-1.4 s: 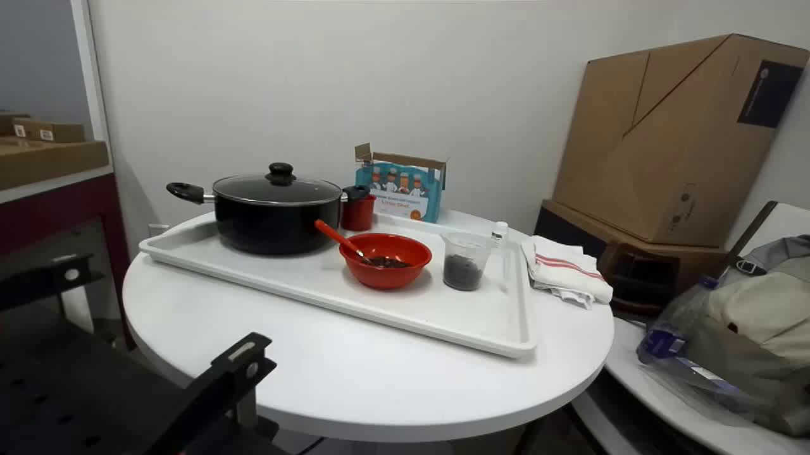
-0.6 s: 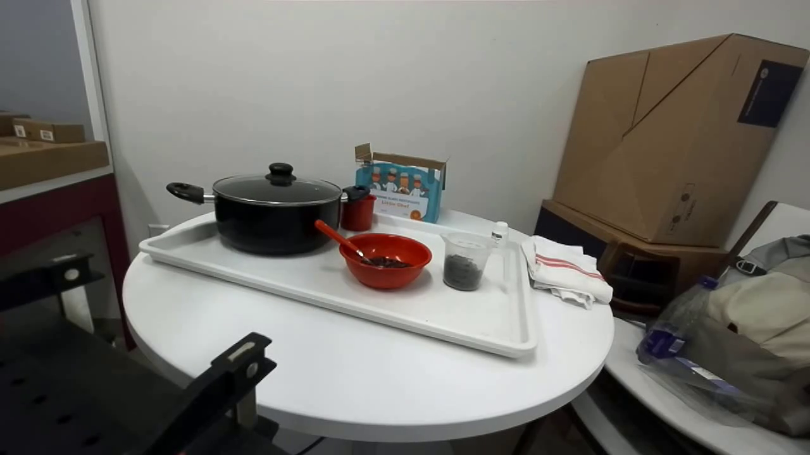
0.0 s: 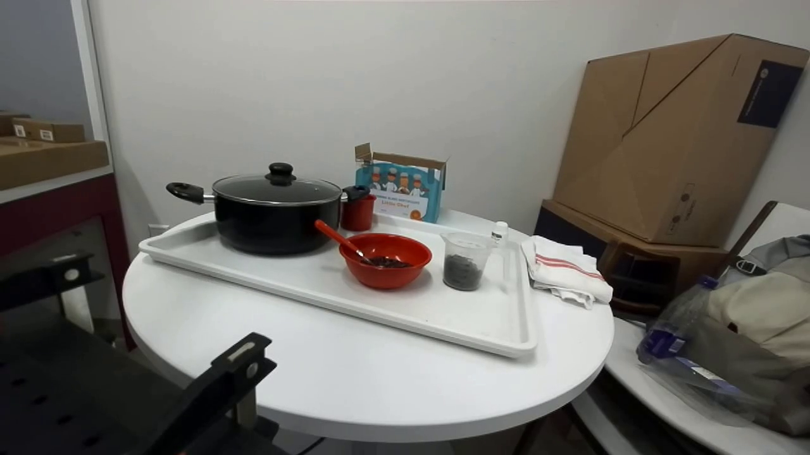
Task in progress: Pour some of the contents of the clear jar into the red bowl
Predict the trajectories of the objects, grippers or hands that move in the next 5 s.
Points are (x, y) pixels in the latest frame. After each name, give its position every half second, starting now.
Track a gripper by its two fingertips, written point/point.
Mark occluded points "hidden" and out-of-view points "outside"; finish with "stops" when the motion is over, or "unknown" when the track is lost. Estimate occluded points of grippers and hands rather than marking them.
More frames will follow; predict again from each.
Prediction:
gripper: outside outside outside (519, 40)/(447, 34) (544, 24)/(496, 20) (575, 55)/(548, 34) (568, 92)/(563, 61) (538, 136)/(537, 116) (538, 172)/(537, 168) (528, 217)/(527, 222) (520, 239)/(519, 247)

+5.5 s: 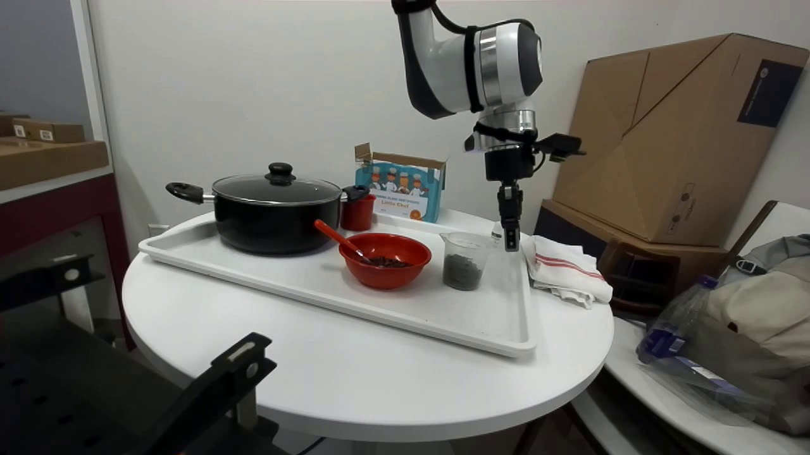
clear plastic measuring jar with dark beans: (466, 260) (466, 260) (462, 254) (461, 234) (444, 217) (426, 201) (415, 188) (426, 189) (437, 189) (445, 187) (447, 181)
gripper: (515, 243)/(514, 252) (505, 253)/(504, 260) (500, 250)/(499, 253) (496, 229)/(495, 230) (518, 145)/(519, 144) (450, 144)/(449, 144) (435, 151)/(434, 152) (442, 152)/(442, 153) (445, 153)/(447, 154) (442, 147)/(445, 149) (439, 138)/(444, 139)

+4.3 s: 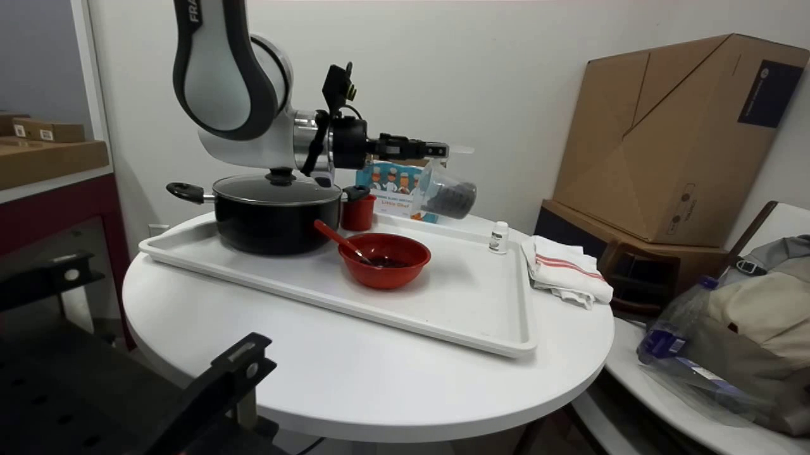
clear plastic measuring jar with dark beans: (444, 190) (446, 183) (448, 177) (449, 170) (450, 166) (451, 163) (454, 162) (458, 162) (483, 164) (479, 180) (463, 206)
gripper: (443, 150)/(446, 152) (440, 142)/(444, 143) (439, 134)/(444, 134) (439, 131)/(444, 131) (439, 130)/(444, 131) (439, 124)/(443, 124) (433, 122)/(438, 122) (438, 123)/(443, 124) (474, 121)/(476, 122) (479, 136)/(477, 139) (474, 163)/(467, 167)

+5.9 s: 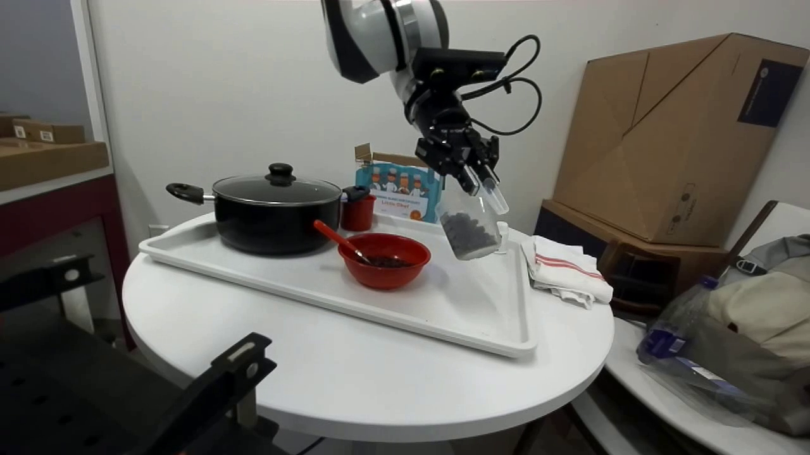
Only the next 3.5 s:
clear plastic measuring jar with dark beans: (470, 222) (484, 215) (484, 203) (480, 232) (472, 241) (465, 251) (461, 257) (461, 257)
gripper: (496, 190)/(480, 192) (507, 199)/(489, 198) (502, 194)/(487, 193) (478, 248)/(463, 246) (461, 260)/(446, 256) (478, 235)/(439, 222) (434, 160)/(387, 148) (325, 93)/(282, 93)

